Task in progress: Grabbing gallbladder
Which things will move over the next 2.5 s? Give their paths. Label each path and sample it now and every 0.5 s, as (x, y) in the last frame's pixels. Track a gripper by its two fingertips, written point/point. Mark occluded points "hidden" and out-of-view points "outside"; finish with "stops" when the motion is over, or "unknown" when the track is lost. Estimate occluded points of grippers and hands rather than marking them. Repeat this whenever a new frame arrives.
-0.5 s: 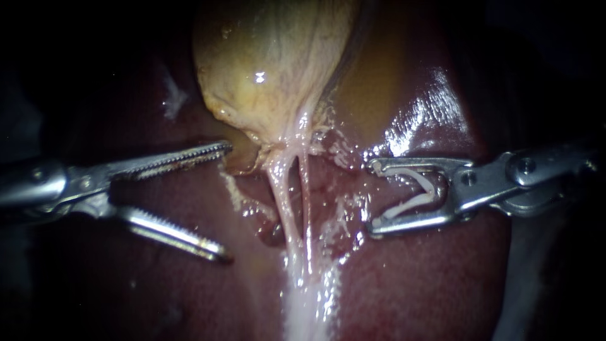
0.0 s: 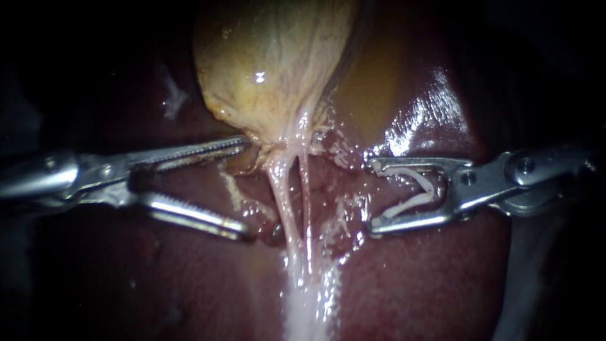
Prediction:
left gripper: (249, 143)/(251, 236) (275, 142)/(283, 198) (280, 145)/(283, 170) (272, 140)/(274, 150) (251, 130)/(253, 140) (247, 121)/(249, 131)

